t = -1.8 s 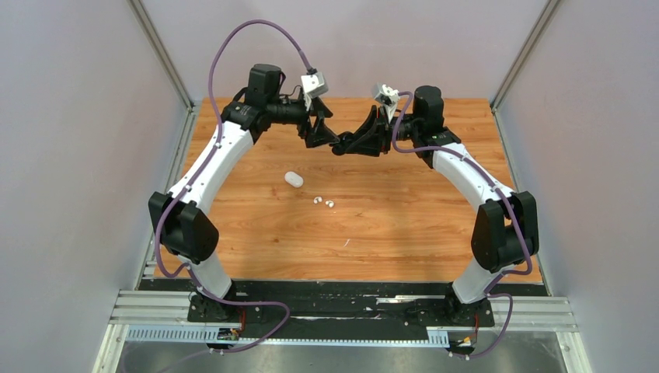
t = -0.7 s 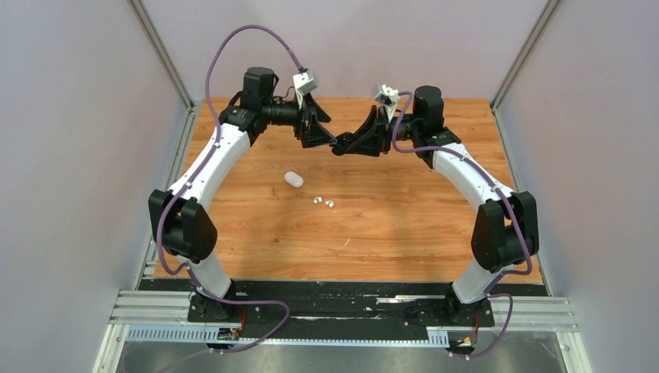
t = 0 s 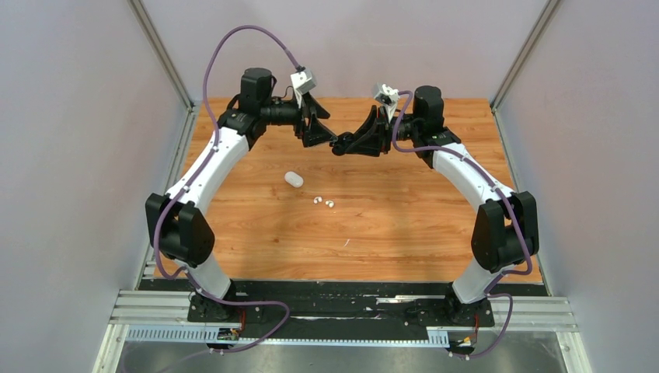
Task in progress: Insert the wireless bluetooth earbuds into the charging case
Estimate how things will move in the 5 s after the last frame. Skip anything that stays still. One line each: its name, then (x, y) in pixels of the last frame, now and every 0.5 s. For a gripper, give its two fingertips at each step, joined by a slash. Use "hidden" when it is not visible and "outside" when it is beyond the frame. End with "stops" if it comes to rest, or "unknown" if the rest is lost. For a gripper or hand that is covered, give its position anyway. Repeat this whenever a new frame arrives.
robot's left gripper: (330, 117)/(337, 137) (333, 123)/(340, 146) (332, 123)/(340, 145) (328, 118)/(337, 139) (329, 115)/(340, 139) (327, 119)/(342, 144) (328, 85)/(343, 114) (338, 122)/(344, 143) (339, 117)/(346, 133) (337, 116)/(346, 131) (340, 119)/(349, 137)

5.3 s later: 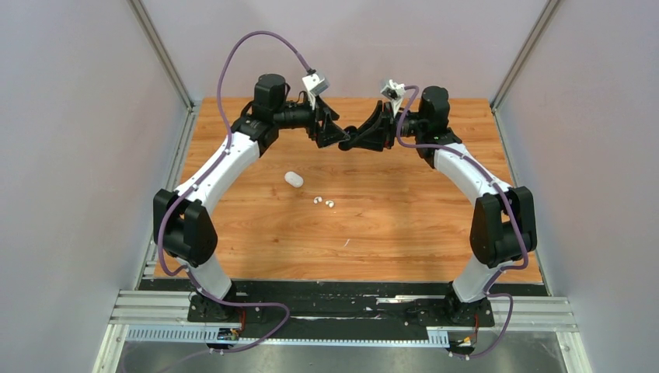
black charging case: (347, 138) (347, 139) (347, 133) (344, 128) hidden (382, 170) (384, 179) (385, 181) (385, 181) (385, 181) hidden
robot's left gripper: (340, 118)/(350, 136) (338, 119)/(348, 138) (330, 97)/(340, 123) (345, 125)/(350, 152) (337, 126)/(345, 158) (294, 115)/(315, 134) (292, 147)/(314, 157) (272, 157)/(294, 157) (252, 160)/(275, 155) (245, 156)/(264, 143) (246, 159)/(264, 145)
robot's right gripper: (349, 143)/(349, 139) (349, 146)/(348, 140) (351, 138)/(350, 132) (348, 133)/(347, 127) (343, 130)/(343, 126) (380, 165)/(382, 165) (380, 180)/(385, 184) (399, 147)/(411, 148) (312, 169)/(319, 156) (292, 181)/(302, 164) (290, 185)/(296, 174)

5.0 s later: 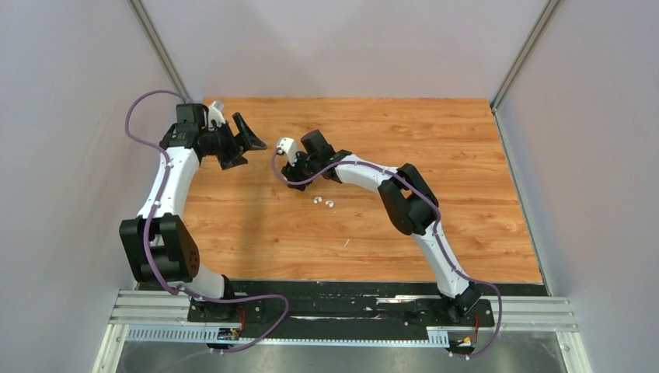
white charging case: hidden (293, 181) (311, 146) (326, 116) (323, 113) (324, 121) (325, 131) (325, 139) stops
robot's left gripper: (247, 160)/(264, 146) (249, 163)/(266, 150) (290, 122)/(298, 124) (325, 114)/(325, 124) (324, 113)/(326, 121) (327, 117)/(327, 120) (328, 119)/(328, 122) (326, 139)/(324, 144) stops
robot's right gripper: (291, 185)/(296, 174) (297, 187)/(300, 177) (331, 131)/(335, 117) (325, 129)/(329, 115) (322, 124)/(326, 111) (323, 123)/(327, 110) (329, 139)/(336, 109) (333, 141)/(337, 125) (330, 139)/(333, 129) (336, 116)/(342, 107) (333, 137)/(337, 124)

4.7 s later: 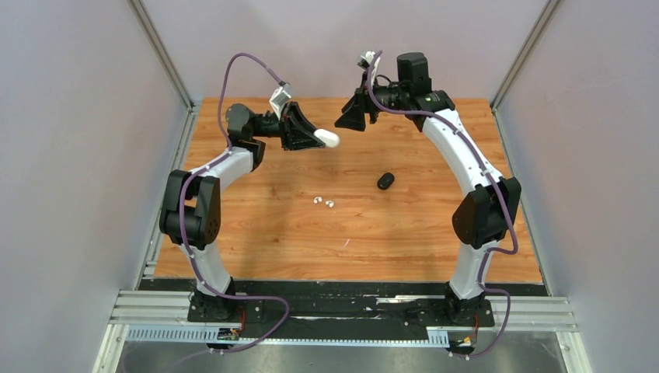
robot's right gripper: (335, 124)/(341, 112) (331, 139)/(334, 127) (329, 130)/(333, 122) (330, 127)/(332, 123) (330, 126)/(333, 122) (331, 124)/(333, 120) (336, 118)/(339, 113) (339, 113)/(345, 104) (335, 137)/(337, 125) (333, 140)/(334, 130) (335, 128)/(337, 120)

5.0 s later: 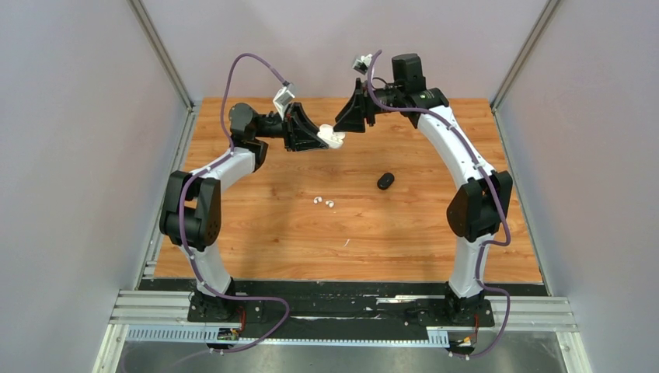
white charging case: (331, 136) (331, 134) (331, 134) (331, 135) (335, 130) (331, 137) (326, 142) (325, 144) (325, 142) (320, 135) (311, 135)
robot's left gripper: (330, 140)/(329, 145) (330, 137)/(329, 141) (330, 136)/(329, 140) (330, 138)/(329, 141) (311, 119)/(318, 132) (318, 113)/(325, 121) (321, 130)/(327, 136) (326, 136)/(327, 138) (325, 134)/(325, 134) (318, 126)/(318, 126) (309, 134)/(309, 134)
robot's right gripper: (335, 128)/(337, 120) (335, 129)/(336, 123) (338, 131)/(338, 128) (339, 132)/(340, 132) (343, 124)/(343, 123) (333, 133)/(333, 131) (329, 135)/(329, 133) (329, 136)/(328, 135) (328, 136)/(328, 130) (341, 117)/(347, 96) (353, 155)/(360, 147)

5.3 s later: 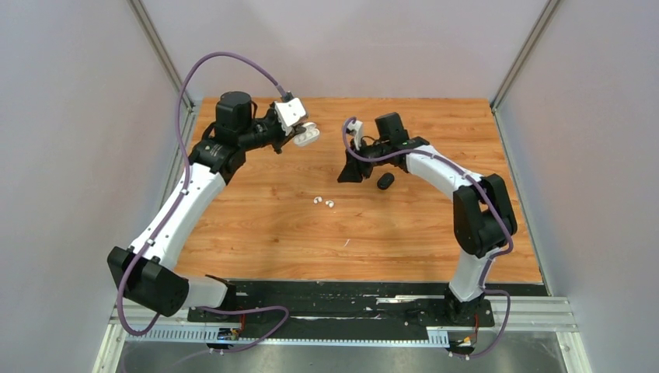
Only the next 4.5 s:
white charging case: (306, 135) (294, 140) (292, 143) (290, 146) stops
robot's left gripper: (304, 127)/(304, 127) (291, 133)/(291, 133) (288, 136)/(288, 136) (286, 140)/(286, 140) stops
robot's right gripper: (339, 179)/(341, 175) (335, 202)/(337, 199) (327, 193)/(332, 188) (319, 191)/(322, 185) (318, 193)/(320, 187) (318, 195)/(321, 188) (318, 198)/(321, 191) (319, 201)/(321, 195) (318, 203)/(318, 198) (314, 198)/(315, 193)

